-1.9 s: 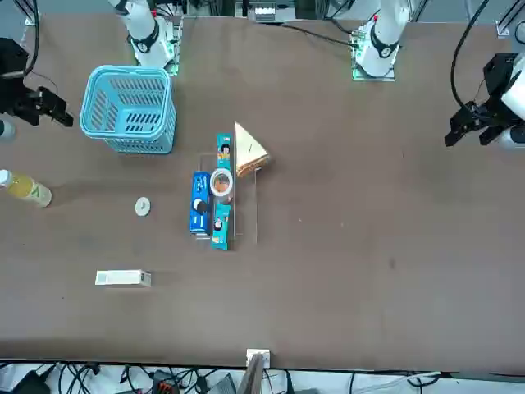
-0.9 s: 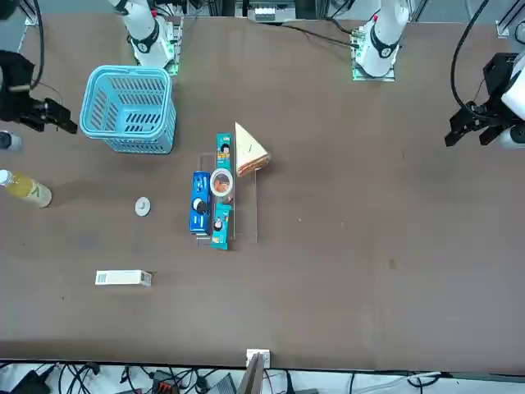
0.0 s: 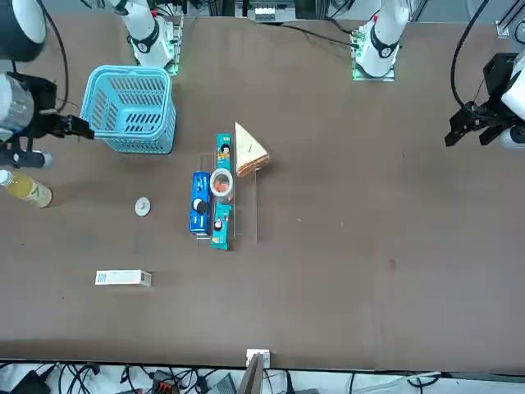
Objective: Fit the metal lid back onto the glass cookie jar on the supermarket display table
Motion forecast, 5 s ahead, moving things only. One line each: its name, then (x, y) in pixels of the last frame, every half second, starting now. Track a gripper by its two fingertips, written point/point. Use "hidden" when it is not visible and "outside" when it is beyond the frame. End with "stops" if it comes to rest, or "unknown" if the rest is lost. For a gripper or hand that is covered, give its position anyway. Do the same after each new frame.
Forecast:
left gripper: (93, 137)/(62, 137) (107, 160)/(80, 159) (126, 179)/(101, 179) (137, 189)/(115, 189) (144, 193)/(123, 194) (149, 197)/(129, 198) (150, 200)/(130, 201) (150, 204)/(131, 204) stops

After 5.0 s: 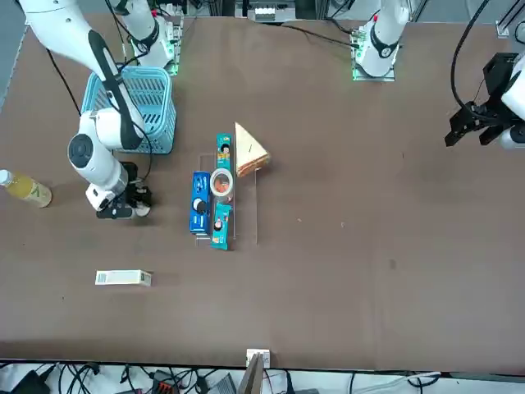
round white metal lid: (143, 206) (143, 206) (142, 204) (143, 197) (161, 179) (190, 167) (211, 167) (220, 174) (222, 179) stops
left gripper: (151, 205)/(135, 205) (150, 205)/(136, 205) (148, 204)/(135, 204) (149, 196)/(136, 196) (168, 178)/(154, 177) (198, 167)/(183, 165) (217, 167)/(203, 164) (226, 174)/(213, 171) (229, 178)/(216, 175) stops

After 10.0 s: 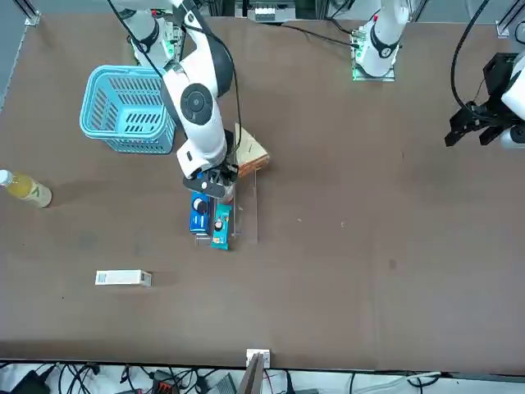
left gripper: (231, 183)/(217, 180) (231, 183)/(217, 180) (231, 183)/(217, 180) (231, 183)/(216, 180) (232, 184)/(212, 179) (230, 183)/(209, 178) (224, 181)/(201, 175) (180, 170)/(152, 165) (127, 153)/(95, 150) (80, 132)/(44, 130) (66, 111)/(28, 109)

